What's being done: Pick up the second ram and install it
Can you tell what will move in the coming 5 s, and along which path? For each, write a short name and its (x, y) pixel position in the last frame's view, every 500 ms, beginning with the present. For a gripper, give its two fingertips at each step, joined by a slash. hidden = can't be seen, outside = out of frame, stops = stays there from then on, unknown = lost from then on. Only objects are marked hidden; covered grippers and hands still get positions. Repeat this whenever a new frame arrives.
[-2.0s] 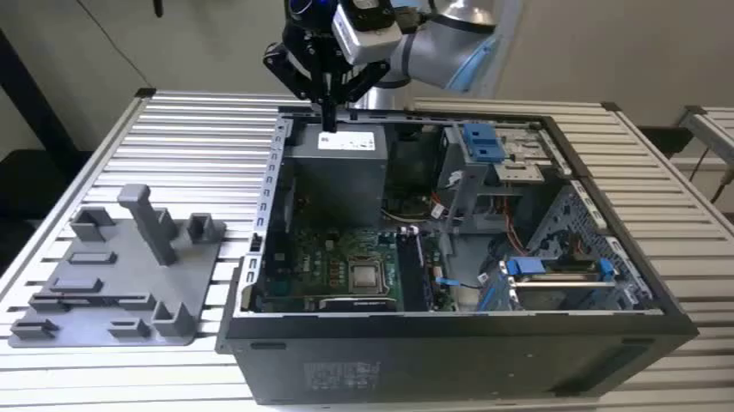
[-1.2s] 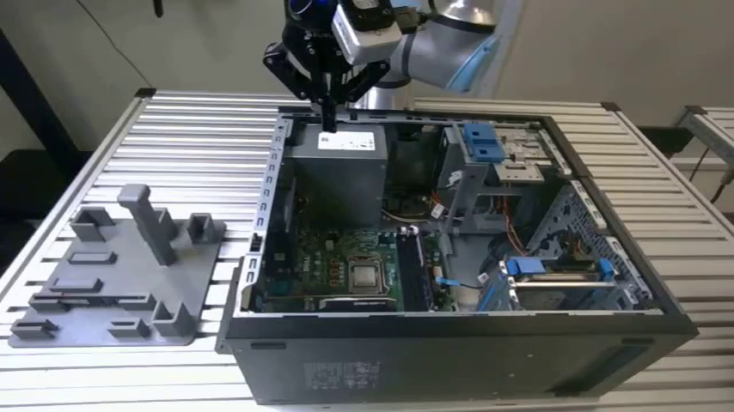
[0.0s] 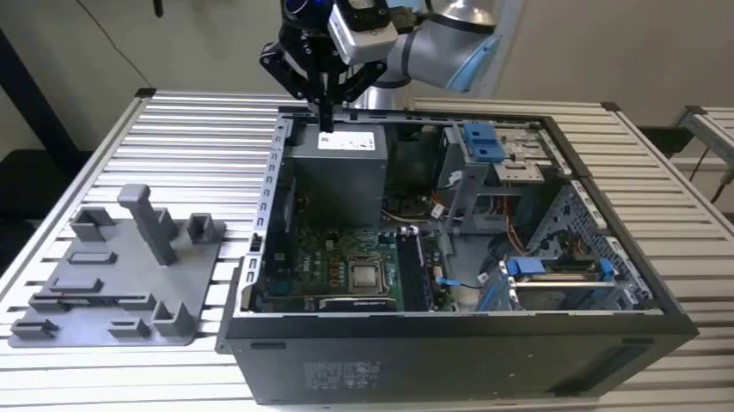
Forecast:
gripper: (326, 128)/(326, 127) (326, 127)/(326, 127) (326, 127)/(326, 127) (324, 127)/(323, 127) (318, 128)/(318, 128) (312, 128)/(311, 128) (304, 128)/(304, 128) (296, 128)/(296, 128) (289, 128)/(288, 128) (281, 128)/(281, 128) (275, 128)/(274, 128)

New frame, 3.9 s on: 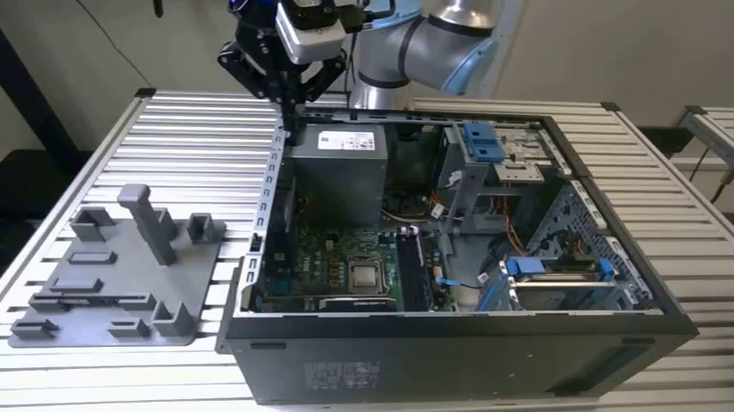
gripper: (290, 128)/(290, 128) (283, 128)/(282, 128) (276, 128)/(275, 128) (268, 128)/(268, 128) (258, 128)/(257, 128) (246, 129)/(245, 129) (234, 129)/(233, 129) (221, 129)/(220, 129) (207, 129)/(207, 129) (194, 129)/(193, 129) (180, 130)/(179, 130)

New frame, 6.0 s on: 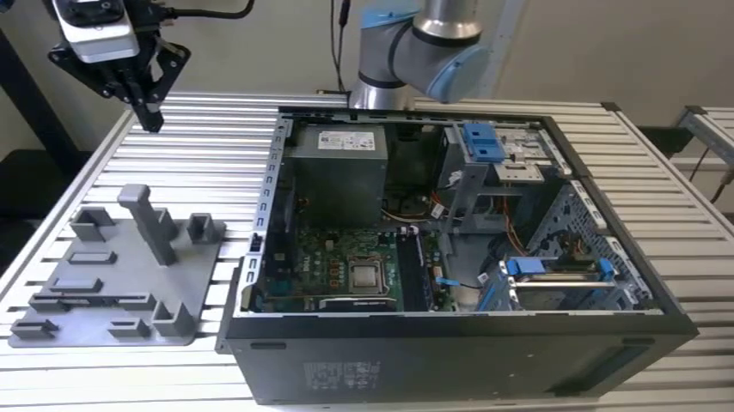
gripper: (152, 130)/(151, 130) (139, 131)/(138, 131) (126, 131)/(125, 131) (112, 132)/(112, 132) (99, 133)/(98, 133) (84, 134)/(84, 134) (72, 135)/(71, 135) (69, 135)/(68, 135) (68, 136)/(67, 136) (61, 143)/(60, 143) (53, 153)/(53, 153)

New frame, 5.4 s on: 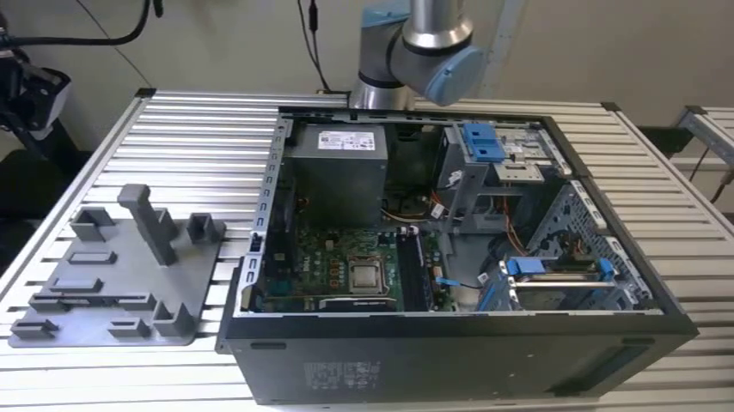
gripper: (48, 162)/(48, 162) (40, 176)/(39, 176) (32, 190)/(31, 190) (26, 200)/(25, 200) (22, 206)/(22, 206) (22, 207)/(22, 207) (22, 208)/(21, 208) (20, 212)/(20, 212) stops

